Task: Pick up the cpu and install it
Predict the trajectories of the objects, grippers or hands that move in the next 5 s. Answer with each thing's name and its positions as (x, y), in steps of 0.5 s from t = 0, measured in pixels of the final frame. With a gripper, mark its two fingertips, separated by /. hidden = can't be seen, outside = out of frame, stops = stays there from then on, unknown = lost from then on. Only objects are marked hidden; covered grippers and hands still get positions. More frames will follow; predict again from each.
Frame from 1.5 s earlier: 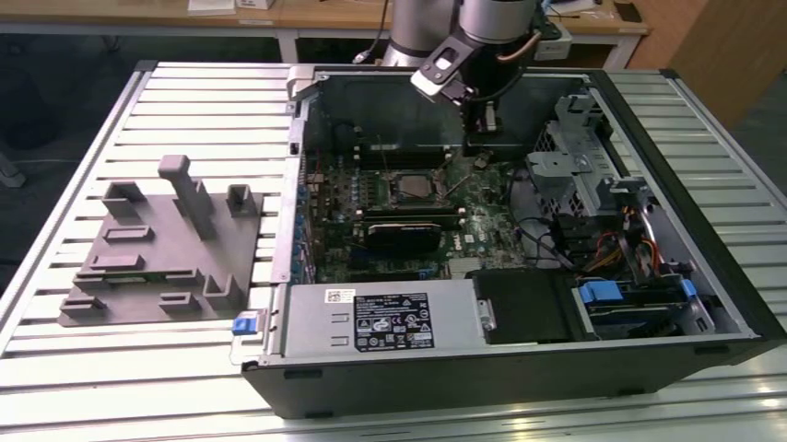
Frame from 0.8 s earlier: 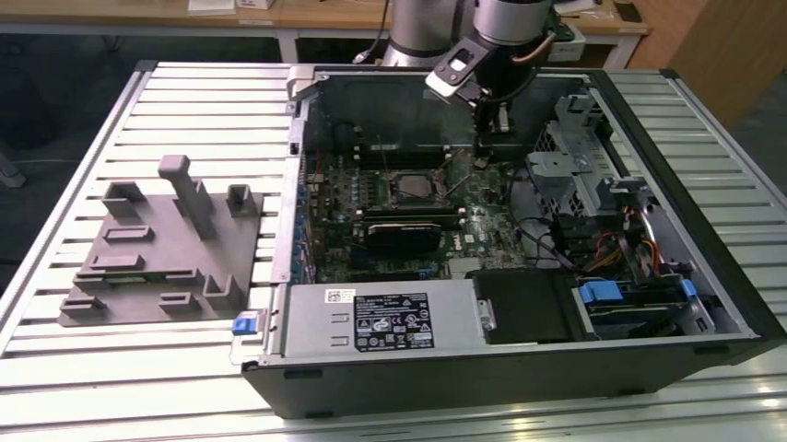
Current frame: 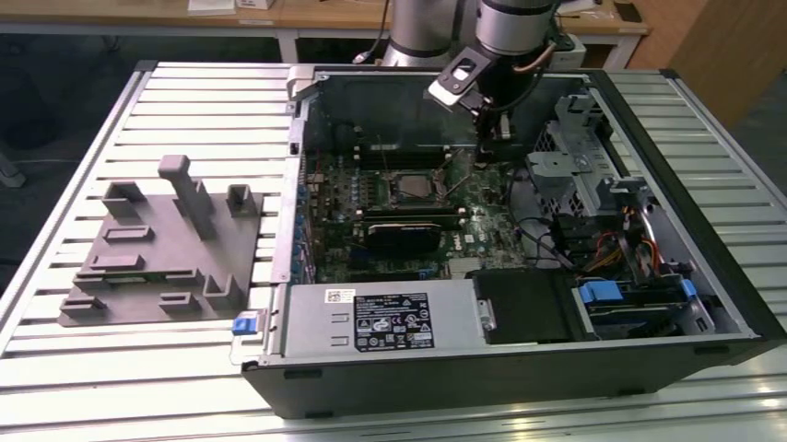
gripper: (480, 167)/(479, 167) (479, 169)/(479, 169) (475, 170)/(475, 169) (463, 170)/(463, 170) (448, 170)/(448, 170) (433, 171)/(433, 171) (429, 175)/(429, 175) (425, 181)/(425, 181) (421, 186)/(421, 185) stops

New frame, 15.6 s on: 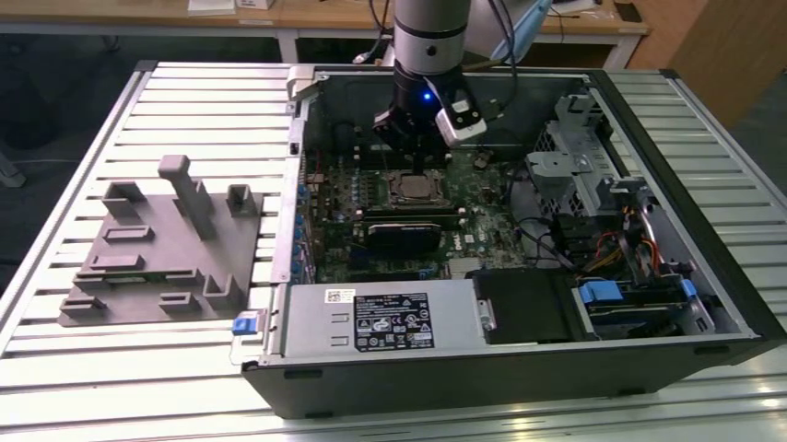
gripper: (417, 177)/(417, 177) (417, 177)/(417, 177) (416, 177)/(415, 177) (415, 174)/(415, 174) (416, 170)/(416, 170) (415, 170)/(415, 170) (409, 170)/(408, 170) (400, 170)/(400, 170) (388, 170)/(388, 170) (379, 170)/(378, 170) (374, 164)/(374, 164)

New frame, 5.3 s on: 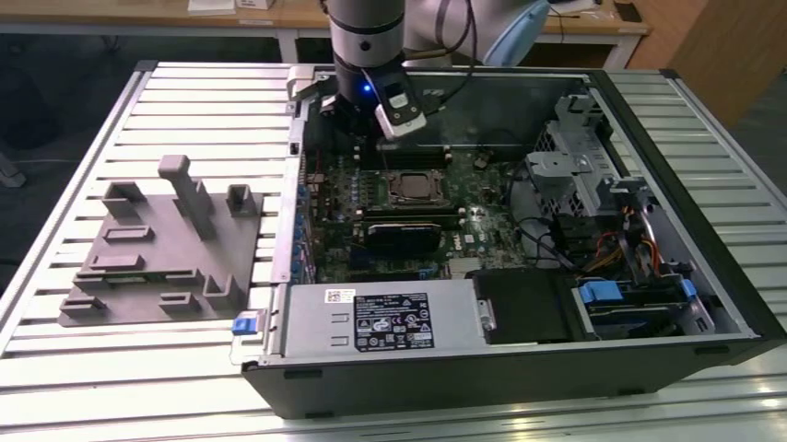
metal CPU socket lever: (385, 157) (385, 157) (385, 157) (393, 157) (402, 158) (409, 160) stops
gripper: (373, 159)/(373, 159) (372, 152)/(372, 152) (373, 151)/(373, 151) (387, 151)/(386, 151) (401, 150)/(401, 150) (406, 150)/(406, 150) (409, 153)/(409, 153) (414, 155)/(414, 155) (416, 157)/(416, 157) (417, 160)/(416, 160) (416, 164)/(416, 164)

